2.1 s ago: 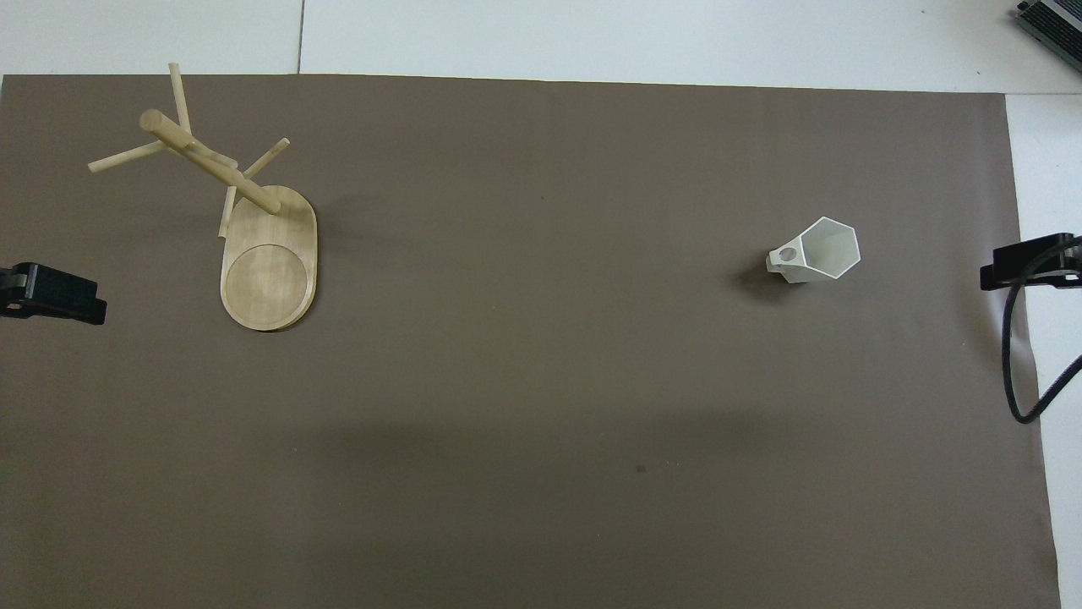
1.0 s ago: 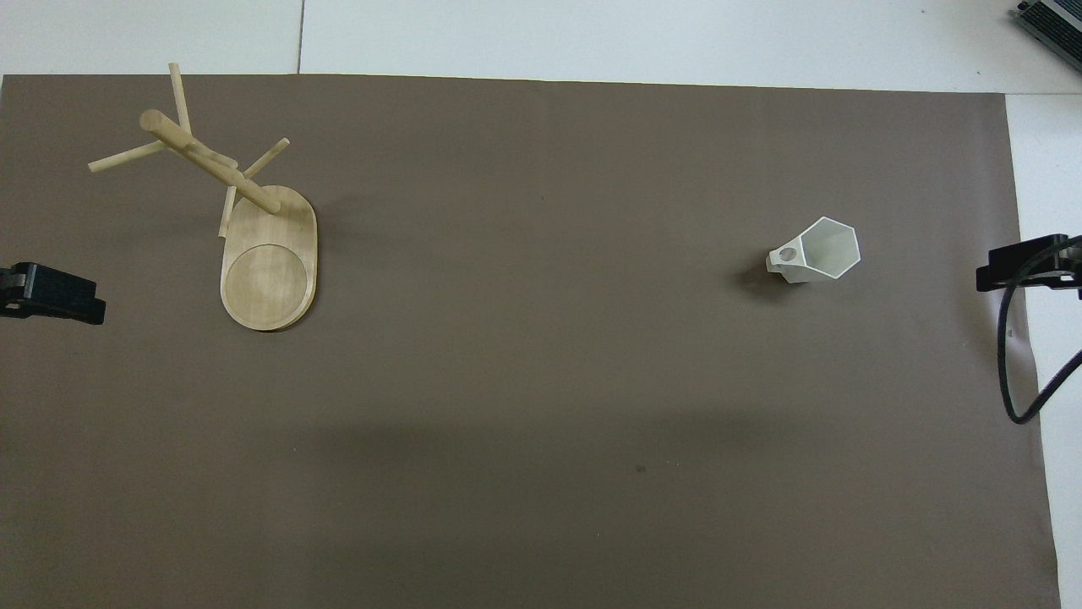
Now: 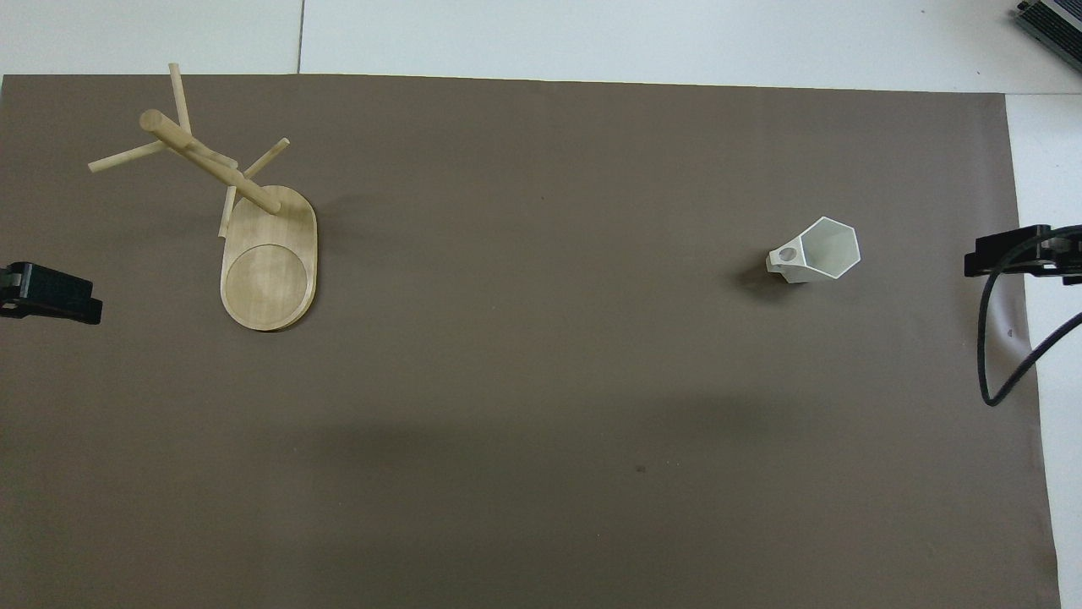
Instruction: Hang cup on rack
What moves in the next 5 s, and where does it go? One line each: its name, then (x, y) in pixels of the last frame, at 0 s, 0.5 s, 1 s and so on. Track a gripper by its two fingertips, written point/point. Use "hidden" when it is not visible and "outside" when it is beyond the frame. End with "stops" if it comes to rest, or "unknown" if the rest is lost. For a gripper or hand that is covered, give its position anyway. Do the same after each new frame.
robot's right gripper: (1065, 274)/(973, 266) (1019, 267)/(935, 260) (970, 256)/(894, 250) (921, 234)/(853, 228) (897, 240)/(833, 236) (888, 247)/(826, 246) (875, 251)/(815, 250) (878, 249)/(817, 248) (877, 246)/(820, 245) (859, 246)/(830, 245) (848, 246)/(840, 246)

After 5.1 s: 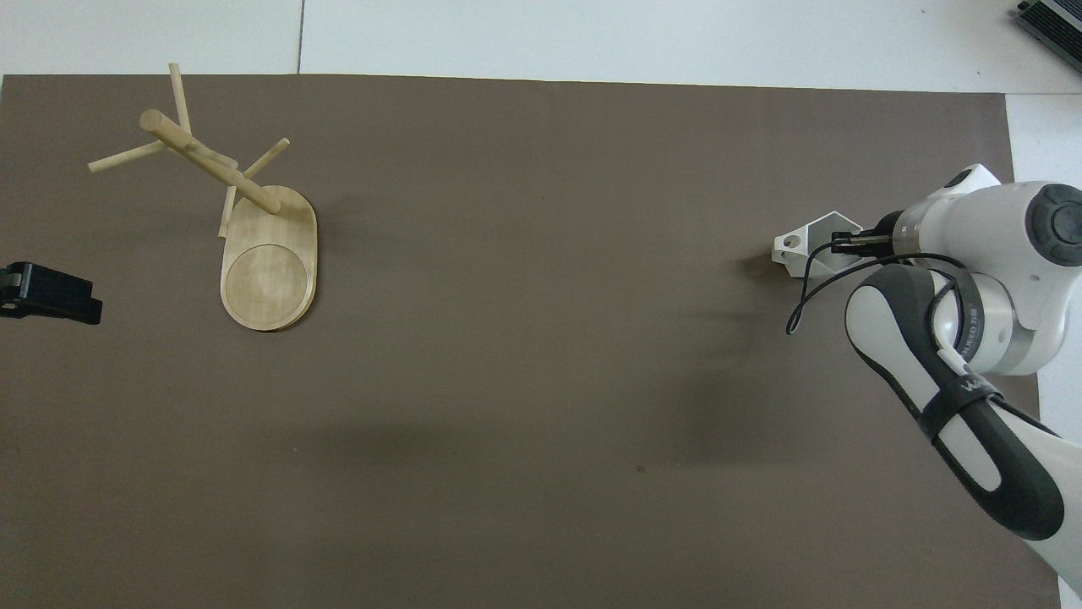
white hexagonal cup: (823, 245) (824, 248) (813, 247) (766, 234) (691, 225) (620, 230) (556, 231) (496, 224) (426, 218) (393, 218) (370, 221)
robot's left gripper: (86, 311)/outside (86, 311)/outside (86, 311)/outside (86, 311)/outside (86, 311)/outside (96, 311)/outside (141, 297)/(45, 317) (218, 250)/(148, 312) (281, 196)/(256, 287) (317, 206)/(305, 294) (331, 198)/(322, 282)
robot's right gripper: (846, 245)/(842, 245) (846, 250)/(843, 250) (854, 247)/(851, 247) (804, 235)/(801, 234) (719, 232)/(717, 230) (652, 245)/(649, 244) (594, 236)/(592, 234) (533, 235)/(531, 233) (462, 229)/(459, 227) (431, 236)/(428, 234) (413, 237)/(410, 235)

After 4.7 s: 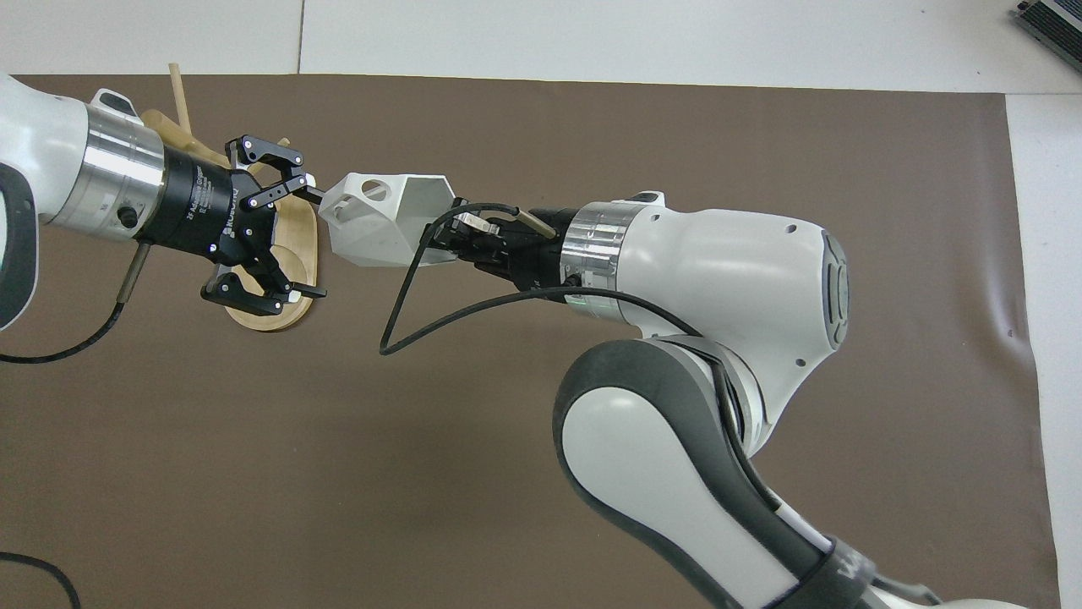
white hexagonal cup: (389, 220) (365, 223) (358, 229) (357, 230) (351, 236) (345, 235) (328, 220) (322, 195) (302, 186) (287, 185) (269, 182)
robot's left gripper: (327, 203)/(316, 288) (336, 200)/(326, 284) (336, 209)/(324, 293) (330, 210)/(317, 296) (327, 213)/(319, 281) (325, 215)/(319, 277) (301, 207)/(298, 270) (290, 194)/(301, 250) (262, 201)/(291, 243) (254, 207)/(288, 240) (235, 206)/(271, 235)
robot's right gripper: (430, 236)/(427, 234) (404, 240)/(401, 238) (399, 245)/(396, 243) (398, 246)/(395, 244) (395, 250)/(392, 248) (395, 249)/(391, 247) (424, 257)/(380, 229) (448, 255)/(389, 214) (499, 229)/(443, 192) (611, 212)/(562, 178) (720, 221)/(657, 212)

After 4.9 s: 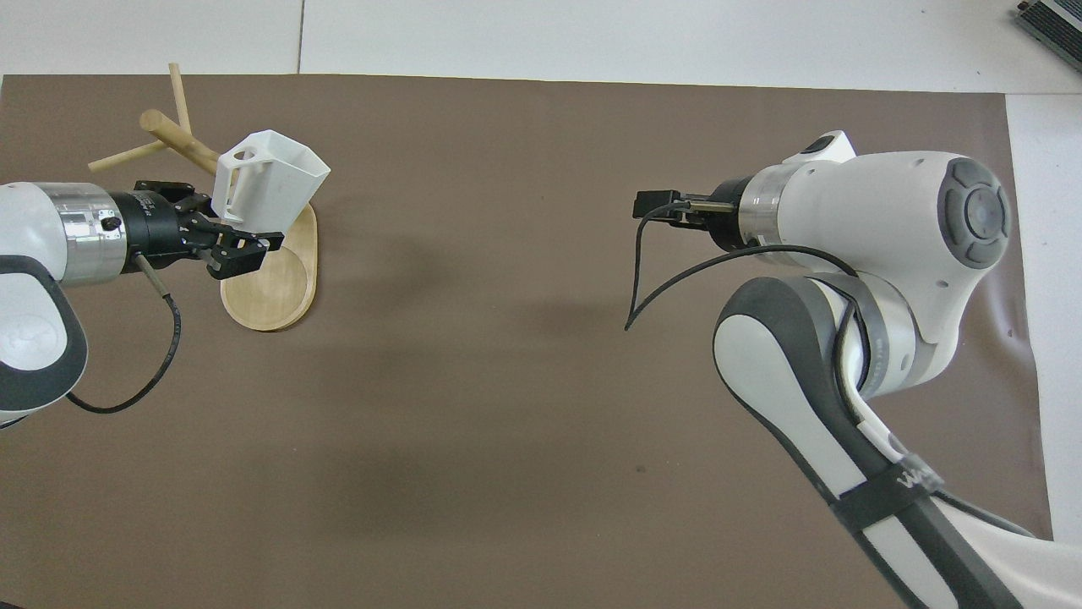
white hexagonal cup: (270, 183) (260, 176) (259, 174) (248, 168) (231, 163) (232, 165) (236, 169) stops
robot's left gripper: (237, 206)/(274, 236) (230, 204)/(269, 229) (230, 205)/(270, 225) (225, 200)/(266, 214) (213, 199)/(255, 207) (218, 203)/(259, 209) (221, 205)/(262, 210) (211, 209)/(267, 217) (194, 216)/(252, 231) (169, 218)/(220, 259) (167, 203)/(192, 273)
robot's right gripper: (698, 220)/(637, 207) (802, 232)/(736, 229) (847, 248)/(776, 245) (891, 254)/(816, 248) (936, 250)/(857, 245) (985, 249)/(899, 242) (1010, 252)/(921, 243) (1037, 255)/(946, 243) (1059, 262)/(968, 249) (1053, 266)/(964, 254) (1049, 267)/(959, 255)

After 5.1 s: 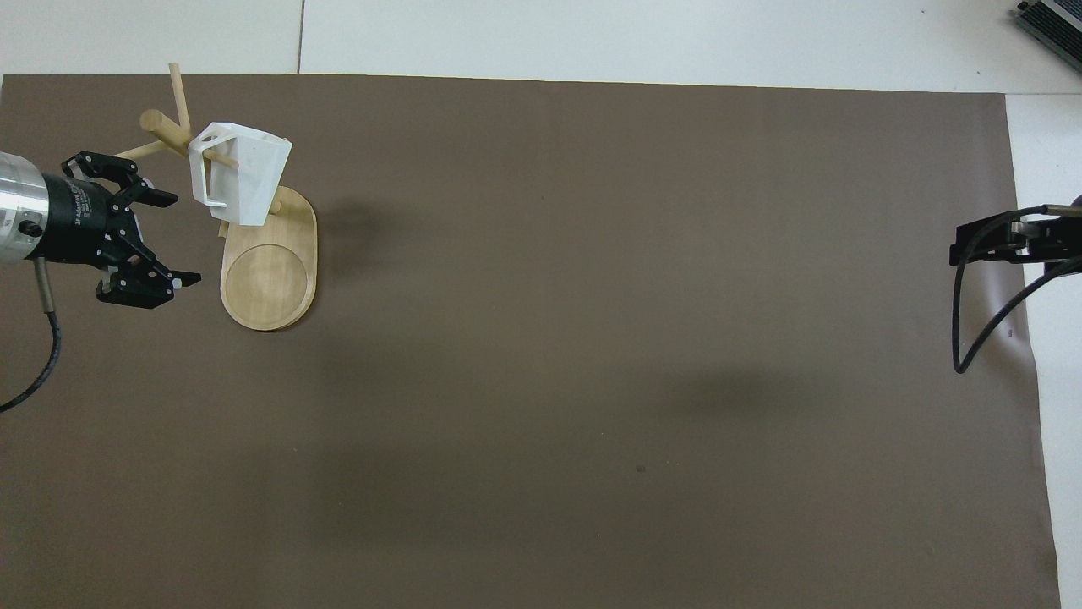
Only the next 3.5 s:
robot's left gripper: (167, 202)/(188, 275) (165, 206)/(153, 289) (166, 218)/(121, 291) (152, 237)/(76, 285) (117, 280)/(22, 289) (98, 299)/outside stops
robot's right gripper: (1046, 267)/(957, 256) (1022, 267)/(935, 257) stops

